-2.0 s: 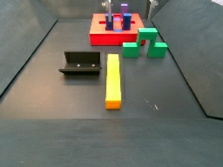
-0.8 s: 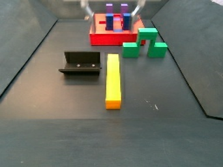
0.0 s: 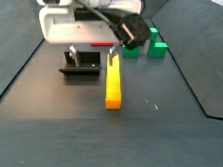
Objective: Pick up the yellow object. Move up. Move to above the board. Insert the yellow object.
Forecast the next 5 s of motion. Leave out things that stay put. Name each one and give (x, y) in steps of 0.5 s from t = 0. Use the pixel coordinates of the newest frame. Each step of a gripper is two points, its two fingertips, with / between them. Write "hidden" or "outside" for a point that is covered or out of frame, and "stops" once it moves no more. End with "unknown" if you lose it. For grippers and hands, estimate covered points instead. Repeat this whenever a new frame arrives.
yellow bar: (113, 81) (113, 81) (113, 81) (113, 81) (113, 81) (113, 81) (113, 81) (118, 81) (118, 80) (120, 82) (121, 74)
gripper: (79, 64)/(109, 64) (85, 70)/(114, 70) (94, 74)/(123, 74) (99, 80)/(127, 79) (104, 81)/(131, 80) (104, 79)/(130, 78) (104, 78)/(130, 78) (111, 78)/(123, 78) (111, 77)/(123, 77) (113, 79)/(125, 79) (113, 70)/(126, 70)

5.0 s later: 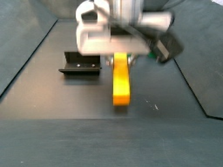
yellow bar: (121, 74) (125, 39) (132, 7) hidden hidden hidden hidden hidden (116, 2) (117, 4) (119, 8)
gripper: (113, 70)/(126, 70) (114, 36)/(130, 36) outside outside outside outside outside outside outside (112, 0)/(120, 0) (113, 7)/(122, 6)

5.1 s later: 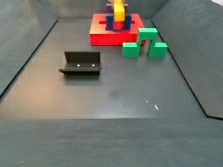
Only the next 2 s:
yellow bar: (119, 9) (120, 9) (119, 13) (118, 16) (117, 20)
gripper: (113, 7)/(121, 7) (113, 7)/(122, 6) (112, 14)/(120, 14) (112, 19)/(120, 18) (112, 20)/(120, 19)

